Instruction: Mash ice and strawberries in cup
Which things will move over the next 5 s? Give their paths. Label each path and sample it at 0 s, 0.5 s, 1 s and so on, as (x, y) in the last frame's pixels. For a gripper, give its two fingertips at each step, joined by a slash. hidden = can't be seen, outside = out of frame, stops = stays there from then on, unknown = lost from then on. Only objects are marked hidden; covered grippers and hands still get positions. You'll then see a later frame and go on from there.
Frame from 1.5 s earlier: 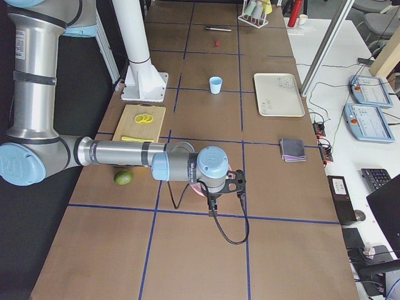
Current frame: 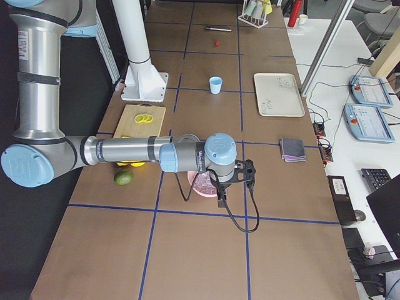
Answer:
clear ice cube: (204, 179) (204, 179) (204, 179) (204, 179) (204, 179) (204, 179) (204, 179) (205, 175) (205, 170) (205, 165) (207, 141)
robot's right gripper: (221, 180)/(222, 202) (230, 169)/(231, 191) (227, 157)/(225, 177) (215, 151)/(212, 170) (206, 158)/(204, 174) (206, 162)/(204, 177) (206, 163)/(204, 178) (204, 166)/(202, 179) (203, 170)/(203, 174) (206, 162)/(205, 166) (214, 143)/(214, 147)

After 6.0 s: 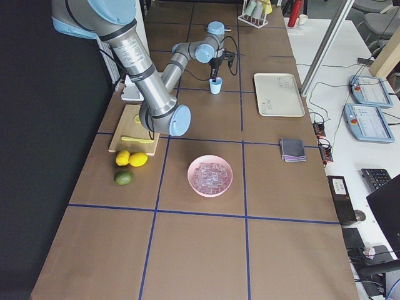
robot's right gripper: (215, 79)/(214, 82) (213, 77)/(212, 80) (214, 75)/(213, 78) (216, 75)/(215, 78) (217, 74)/(216, 78) (218, 71)/(216, 79) (220, 70)/(218, 78) (226, 69)/(223, 80) (231, 87)/(231, 100) (227, 123)/(229, 138) (222, 148)/(224, 166)

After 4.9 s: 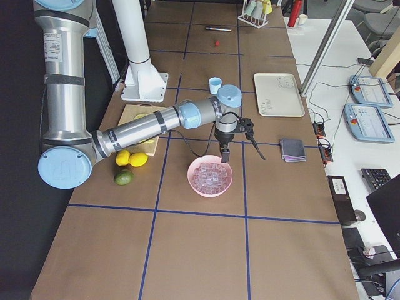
clear ice cube: (212, 185) (212, 185) (212, 185) (212, 185) (212, 185) (213, 178) (214, 165) (214, 152) (217, 118) (220, 84) (220, 76)
robot's right gripper: (221, 145)/(223, 162) (221, 158)/(222, 175) (212, 165)/(214, 181) (210, 170)/(211, 187) (209, 173)/(210, 186) (209, 177)/(210, 185) (209, 174)/(209, 178) (213, 150)/(213, 153) (230, 112)/(230, 115) (225, 77)/(224, 80) (219, 71)/(218, 73)

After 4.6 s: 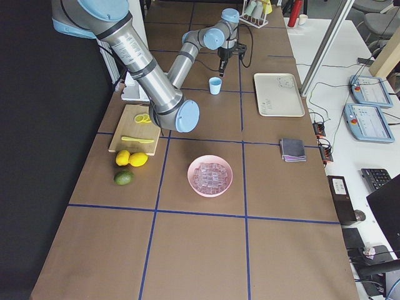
robot's right gripper: (222, 74)/(221, 76) (219, 71)/(218, 73) (218, 73)/(217, 76) (217, 75)/(217, 77) (217, 76)/(216, 78) (217, 74)/(216, 78) (218, 72)/(216, 78) (220, 68)/(217, 77) (225, 78)/(223, 89) (225, 110)/(226, 123) (219, 134)/(219, 149)

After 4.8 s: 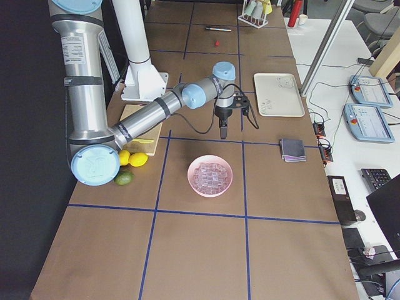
clear ice cube: (219, 184) (219, 184) (219, 184) (219, 184) (219, 184) (219, 184) (219, 181) (223, 154) (226, 127) (226, 98) (221, 85)
robot's right gripper: (222, 126)/(222, 140) (217, 143)/(218, 158) (214, 162)/(216, 178) (214, 170)/(216, 186) (215, 171)/(217, 187) (214, 168)/(216, 184) (214, 171)/(215, 183) (219, 172)/(219, 176) (225, 143)/(225, 147) (226, 94)/(226, 97) (218, 75)/(217, 78)

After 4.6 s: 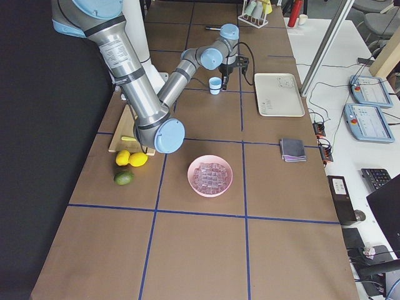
clear ice cube: (224, 89) (221, 84) (217, 79) (216, 77) hidden hidden hidden hidden hidden hidden hidden
robot's left gripper: outside outside outside outside outside outside outside outside (224, 7)/(224, 12) (219, 25)/(220, 31) (218, 34)/(219, 40)
robot's right gripper: (224, 87)/(224, 90) (217, 74)/(216, 76) (216, 74)/(216, 76) (217, 76)/(216, 79) (217, 76)/(216, 79) (217, 74)/(216, 80) (218, 71)/(215, 80) (218, 69)/(216, 78) (224, 66)/(221, 77) (225, 71)/(223, 81) (229, 87)/(229, 99)

